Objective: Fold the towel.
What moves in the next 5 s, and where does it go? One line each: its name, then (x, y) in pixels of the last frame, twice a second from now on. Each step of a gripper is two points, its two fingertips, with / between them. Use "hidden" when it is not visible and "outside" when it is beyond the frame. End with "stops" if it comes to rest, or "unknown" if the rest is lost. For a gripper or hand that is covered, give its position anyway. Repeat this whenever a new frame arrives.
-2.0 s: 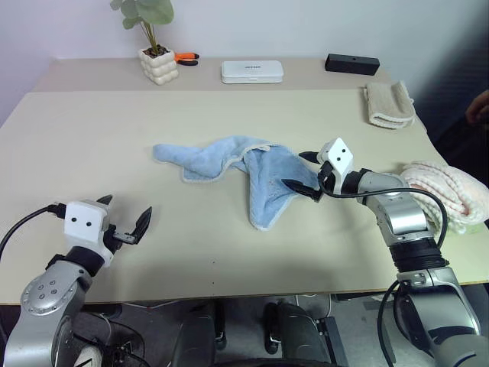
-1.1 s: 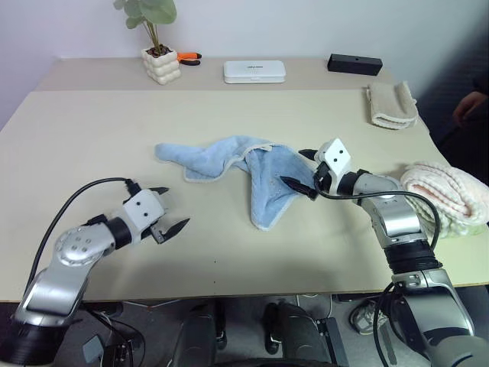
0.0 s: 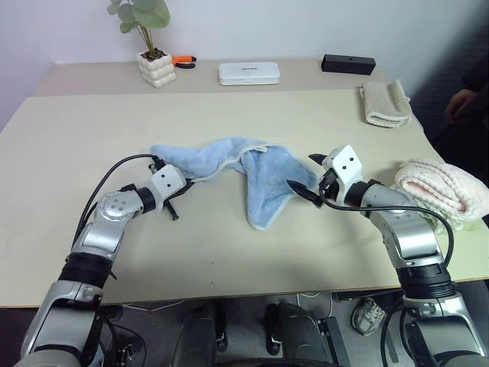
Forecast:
light blue towel: (244, 171) (235, 182) (235, 183) (227, 170) (218, 154) (210, 138) (210, 167) (210, 176) (210, 183) stops
left gripper: (192, 180)/(194, 183) (172, 208)/(174, 209) (168, 209)/(170, 210) (148, 195)/(151, 197) (124, 179)/(126, 180) (99, 162)/(102, 164) (104, 179)/(107, 181) (111, 175)/(114, 177) (114, 168)/(121, 174) (166, 181)/(178, 195) (213, 196)/(228, 217)
right gripper: (308, 156)/(287, 180) (308, 155)/(287, 180) (300, 174)/(295, 175) (302, 162)/(299, 164) (305, 146)/(303, 148) (309, 130)/(306, 133) (306, 153)/(303, 157) (300, 153)/(298, 158) (296, 150)/(293, 158) (307, 180)/(294, 185) (300, 204)/(290, 205)

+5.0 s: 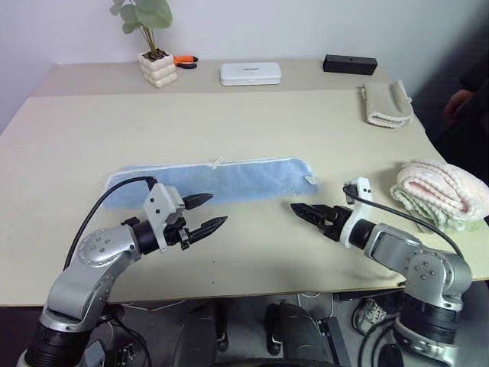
light blue towel: (210, 183) (227, 181) (244, 180) (232, 183) (231, 184) (230, 185) (228, 186) (228, 186) (227, 186) (224, 186) (204, 187)
left gripper: (213, 196)/(228, 217) (212, 200)/(226, 221) (210, 205)/(225, 226) (202, 205)/(217, 225) (199, 208)/(215, 227) (181, 199)/(200, 214) (157, 213)/(182, 216) (164, 184)/(167, 190) (158, 192)/(161, 196) (148, 191)/(152, 196) (118, 181)/(122, 185)
right gripper: (300, 204)/(290, 205) (321, 183)/(316, 185) (343, 161)/(341, 165) (261, 177)/(259, 180) (260, 180)/(249, 202) (263, 167)/(261, 171) (256, 161)/(253, 168) (235, 160)/(226, 198) (234, 162)/(225, 202) (234, 167)/(225, 206) (234, 168)/(225, 207)

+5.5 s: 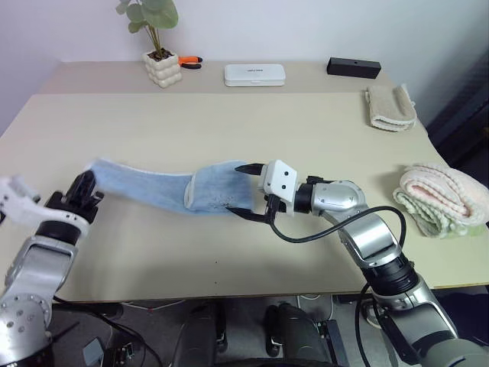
light blue towel: (183, 187) (208, 188) (211, 189) (214, 190) (212, 190) (209, 191) (221, 182) (308, 133) (361, 144) (360, 147) (361, 149)
left gripper: (89, 171)/(92, 174) (223, 178)/(228, 180) (202, 167)/(219, 178) (183, 171)/(187, 172) (174, 188)/(179, 191) (158, 208)/(165, 212) (171, 208)/(177, 212) (184, 203)/(190, 206) (192, 199)/(198, 202) (166, 193)/(172, 197) (141, 184)/(148, 188)
right gripper: (235, 169)/(225, 208) (237, 166)/(227, 203) (261, 167)/(249, 202) (225, 168)/(223, 171) (242, 180)/(232, 192) (251, 187)/(234, 194) (240, 186)/(237, 186) (320, 137)/(316, 140) (373, 150)/(369, 153) (364, 138)/(360, 138) (338, 136)/(333, 135)

